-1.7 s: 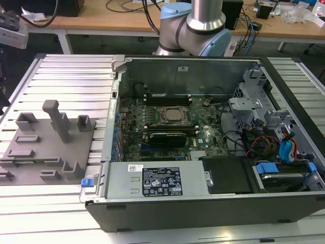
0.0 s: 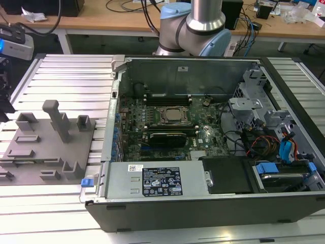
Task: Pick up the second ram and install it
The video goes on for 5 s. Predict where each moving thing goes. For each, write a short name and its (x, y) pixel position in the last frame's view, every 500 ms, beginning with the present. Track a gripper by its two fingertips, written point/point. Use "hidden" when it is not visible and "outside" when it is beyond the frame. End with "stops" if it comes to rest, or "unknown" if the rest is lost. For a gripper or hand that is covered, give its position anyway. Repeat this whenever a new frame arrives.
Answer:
gripper: (4, 116)/outside (5, 118)/outside (6, 119)/(1, 127) (8, 121)/(2, 128) (9, 122)/(3, 130) (10, 123)/(4, 131) (11, 124)/(5, 132) (12, 126)/(7, 134) (13, 128)/(8, 135) (14, 129)/(9, 136) (15, 130)/(10, 138)

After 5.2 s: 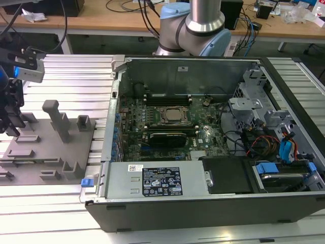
gripper: (15, 130)/(10, 138) (16, 131)/(11, 139) (17, 133)/(12, 140) (18, 134)/(13, 142) (19, 135)/(14, 142) (19, 136)/(15, 144) (19, 140)/(15, 147) (18, 143)/(14, 151) (19, 146)/(14, 154) (19, 147)/(15, 155) (20, 148)/(16, 156)

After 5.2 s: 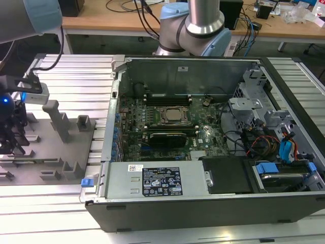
gripper: (20, 149)/(16, 157) (21, 149)/(17, 157) (22, 151)/(18, 159) (23, 155)/(20, 163) (25, 157)/(22, 164) (26, 158)/(23, 166) (28, 160)/(25, 168) (28, 161)/(25, 169) (27, 164)/(26, 166) stops

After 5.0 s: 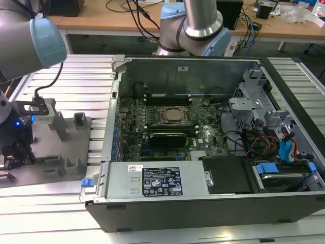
green RAM stick: (31, 161) (30, 159) (29, 158) (27, 156) (26, 154) (25, 152) (24, 150) (22, 148) (21, 145) (19, 142) (17, 140)
gripper: (27, 164)/(26, 166) (26, 164)/(26, 165) (24, 162)/(24, 163) (23, 160)/(22, 161) (21, 158)/(20, 160) (19, 156)/(19, 158) (17, 154)/(16, 155) (15, 151)/(14, 153) (12, 148)/(11, 150) (10, 147)/(10, 148) (8, 144)/(8, 146)

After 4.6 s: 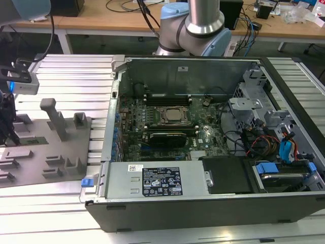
green RAM stick: (18, 142) (17, 140) (15, 137) (14, 135) (12, 133) (10, 129) (8, 126) (4, 122) (2, 118) (1, 115) (0, 108)
gripper: (10, 146)/(9, 148) (8, 144)/(7, 146) (6, 142)/(6, 144) (4, 140)/(3, 141) (2, 138)/(1, 139) outside outside outside outside outside outside

